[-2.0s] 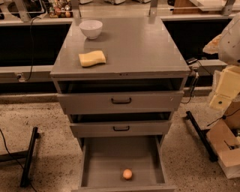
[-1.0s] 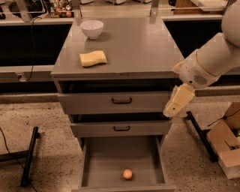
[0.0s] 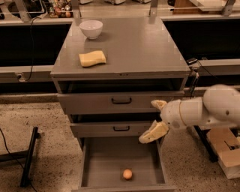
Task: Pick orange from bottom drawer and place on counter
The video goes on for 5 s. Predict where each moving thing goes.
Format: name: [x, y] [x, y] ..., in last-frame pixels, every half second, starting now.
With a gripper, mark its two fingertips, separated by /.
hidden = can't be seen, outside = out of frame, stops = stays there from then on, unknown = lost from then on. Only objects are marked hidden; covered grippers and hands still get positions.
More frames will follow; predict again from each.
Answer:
robot gripper with yellow fingers: [152, 102]/[140, 140] [149, 105]/[137, 142] [146, 109]/[134, 149] [144, 113]/[134, 155] [147, 116]/[139, 155] [151, 119]/[146, 156] [151, 121]/[149, 158] [147, 123]/[144, 159] [139, 132]/[137, 165] [132, 141]/[131, 172] [131, 145]/[130, 176]

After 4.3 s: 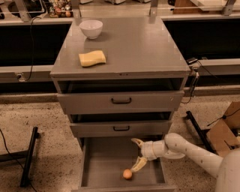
robot gripper with yellow fingers: [132, 140]/[132, 171] [131, 143]/[130, 175] [130, 147]/[129, 179] [132, 148]/[131, 179] [132, 152]/[133, 181] [133, 156]/[135, 184] [131, 157]/[133, 184] [128, 157]/[130, 184] [126, 158]/[128, 182] [126, 158]/[127, 182] [125, 158]/[126, 183]

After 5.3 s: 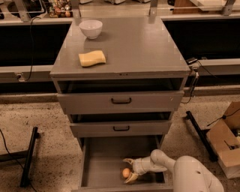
orange: [126, 173] [127, 171] [128, 169] [129, 164] [130, 157] [132, 151] [130, 148] [134, 144] [137, 148] [136, 148] [138, 141]
robot gripper with yellow fingers: [123, 160]/[125, 182] [122, 166]/[123, 177] [123, 165]/[124, 174] [124, 161]/[125, 170] [125, 154]/[126, 164] [126, 148]/[128, 157] [124, 145]/[127, 155] [127, 141]/[130, 152] [130, 144]/[133, 156] [129, 145]/[132, 156] [130, 137]/[134, 148]

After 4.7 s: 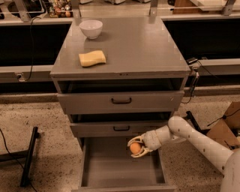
orange: [135, 148] [139, 137] [142, 127] [143, 118] [145, 109] [143, 103] [142, 92] [142, 78] [146, 64] [149, 58] [151, 54]
robot gripper with yellow fingers: [128, 145]/[132, 156] [132, 134]/[135, 145] [134, 124]/[137, 135] [135, 115]/[139, 126] [136, 105]/[140, 117] [135, 100]/[138, 112] [133, 89]/[136, 100] [134, 75]/[136, 86] [138, 61]/[139, 73] [142, 54]/[141, 65] [145, 51]/[142, 60]

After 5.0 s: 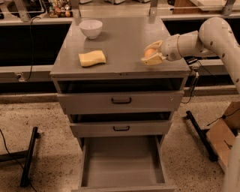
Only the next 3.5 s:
robot gripper with yellow fingers: [145, 51]/[142, 60] [144, 50]/[141, 58] [145, 48]/[140, 60] [147, 45]/[139, 63] [149, 42]/[138, 67] [152, 40]/[138, 68] [152, 37]/[139, 67] [153, 36]/[140, 65]

